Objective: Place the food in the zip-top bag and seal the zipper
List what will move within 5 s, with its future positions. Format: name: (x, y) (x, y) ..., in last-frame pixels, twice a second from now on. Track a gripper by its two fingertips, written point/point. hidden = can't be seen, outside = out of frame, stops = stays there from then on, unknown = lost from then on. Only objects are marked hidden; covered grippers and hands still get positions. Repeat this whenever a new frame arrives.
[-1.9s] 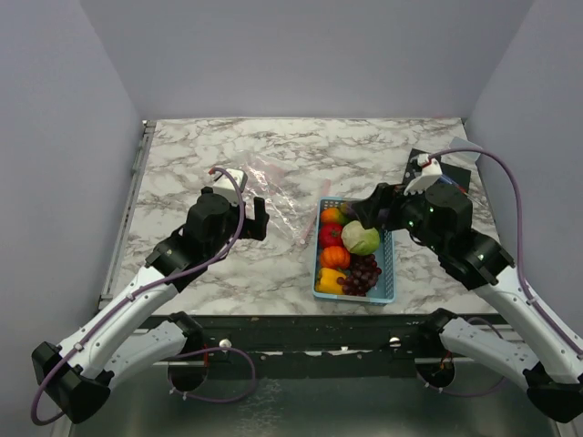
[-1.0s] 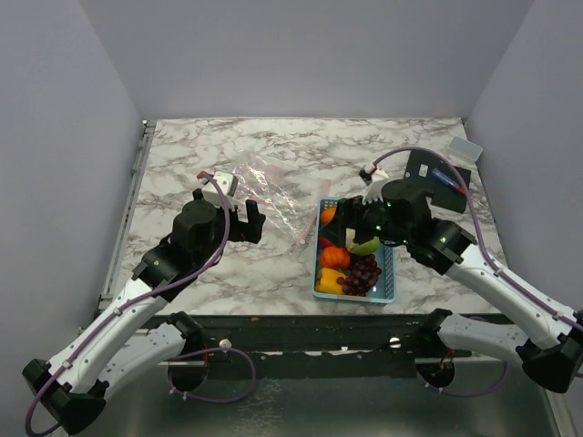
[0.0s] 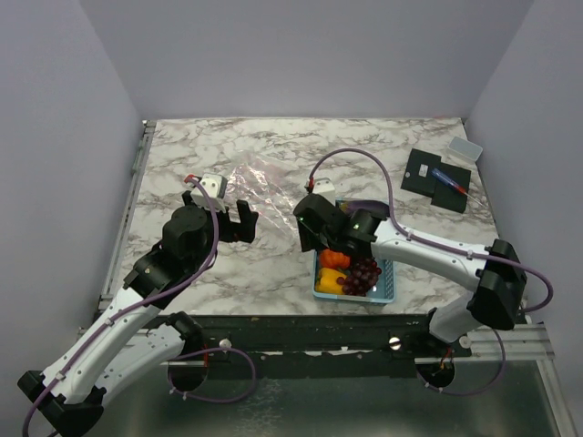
blue basket of produce: (354, 250) (354, 250) (354, 250) (357, 247) (375, 244) (382, 241) (385, 238) stops
dark purple eggplant: (367, 210) (367, 210) (367, 210) (363, 206) (380, 204) (384, 201) (384, 196) stops
robot's right gripper: (304, 239)/(323, 235) (307, 238)/(322, 236) (311, 240)/(320, 239) (318, 239)/(318, 239) (338, 236)/(338, 236) (348, 234)/(348, 234) (347, 233)/(351, 232) (336, 218)/(350, 216) (309, 213)/(330, 212) (296, 218)/(319, 222) (293, 217)/(311, 224)

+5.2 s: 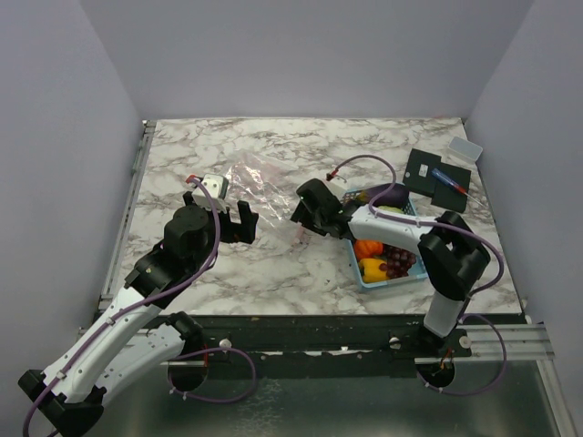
clear zip-top bag: (271, 195) (271, 195) (271, 195) (271, 195) (271, 195) (271, 195) (271, 196) (270, 203) (266, 210) (257, 214) (253, 214)
robot's left gripper: (222, 207)/(257, 214) (222, 207)/(257, 214) (223, 207)/(257, 214) (223, 207)/(258, 214) (223, 207)/(258, 214) (223, 207)/(258, 214) (223, 207)/(257, 213) (231, 185)/(267, 192) (239, 188)/(273, 197) (254, 197)/(287, 208) (250, 200)/(281, 210)
robot's right gripper: (295, 215)/(310, 223) (301, 216)/(314, 224) (304, 214)/(313, 219) (306, 215)/(311, 219) (307, 216)/(308, 217) (309, 217)/(309, 217) (310, 211)/(310, 211) (296, 214)/(296, 214) (291, 220)/(291, 220) (279, 228)/(279, 228) (274, 229)/(274, 229)

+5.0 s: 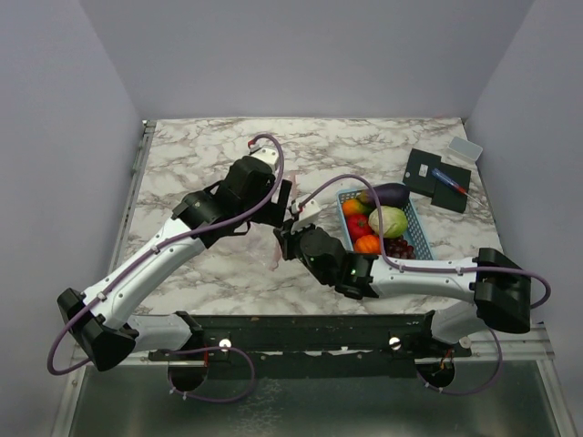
robot's left gripper: (250, 200)/(282, 210) (250, 205)/(277, 212) (264, 211)/(268, 212) (270, 212)/(270, 212) (270, 214)/(270, 214) (270, 215)/(270, 215) (268, 215)/(268, 215) (267, 217)/(267, 217) (257, 216)/(264, 218) (260, 217)/(261, 217) (261, 206)/(261, 206)
robot's right gripper: (275, 229)/(275, 229) (271, 229)/(271, 229) (273, 227)/(273, 227) (272, 230)/(278, 228) (281, 222)/(294, 219) (280, 225)/(295, 223) (282, 222)/(293, 221) (284, 214)/(284, 214) stops

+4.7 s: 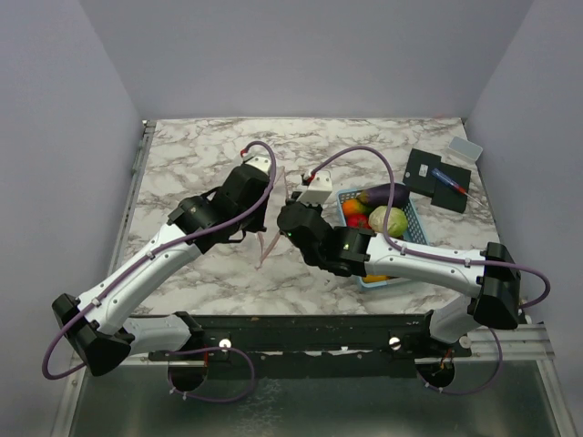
robot's left gripper: (261, 216)/(261, 216) (255, 199)/(255, 199) (239, 202)/(239, 202) (241, 205)/(241, 205) (251, 201)/(251, 201) (259, 198)/(259, 198) (259, 203)/(259, 203) (260, 209)/(260, 209) stops
robot's right gripper: (285, 208)/(285, 208) (290, 218)/(290, 218) (298, 226)/(298, 226) (294, 230)/(294, 230) (285, 224)/(297, 223) (297, 216)/(317, 215) (342, 205)/(375, 209) (370, 209)/(404, 216) (381, 216)/(414, 225) (378, 218)/(406, 226) (391, 221)/(392, 222)

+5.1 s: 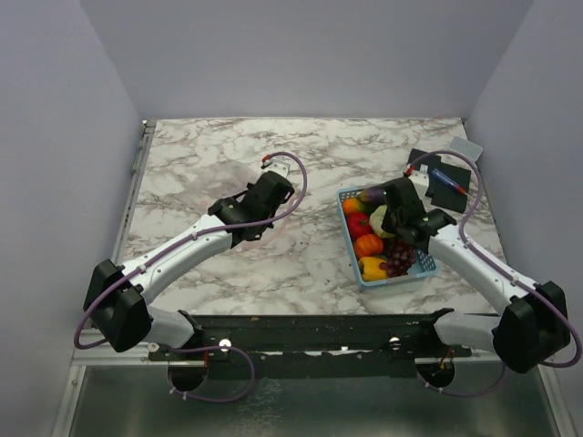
green cabbage: (388, 221) (381, 212) (346, 217) (303, 222) (289, 218) (285, 216) (277, 207) (253, 201) (229, 194) (215, 190) (215, 190)
robot's right gripper: (391, 221)/(393, 222) (387, 211)/(391, 212) (347, 219)/(352, 219) (306, 222)/(311, 221) (290, 217)/(296, 216) (283, 216)/(290, 215) (275, 207)/(288, 205) (267, 207)/(295, 204) (268, 204)/(295, 201) (290, 202)/(318, 201) (329, 210)/(360, 211)

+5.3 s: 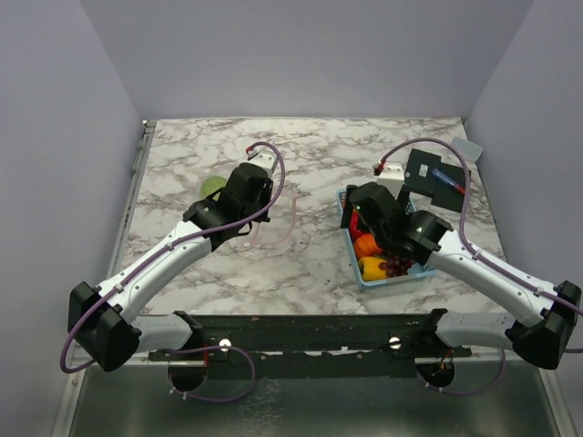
dark purple eggplant: (384, 195) (384, 195) (384, 195) (384, 195) (384, 195) (384, 194) (387, 188) (378, 185) (346, 193) (312, 212) (295, 226)
robot's right gripper: (348, 210)/(381, 214) (370, 200)/(401, 214) (383, 189)/(403, 214) (391, 184)/(402, 212) (389, 186)/(398, 214) (391, 186)/(396, 208) (394, 185)/(400, 206) (387, 175)/(400, 193) (343, 185)/(361, 191) (309, 205)/(326, 202) (284, 223)/(300, 217)

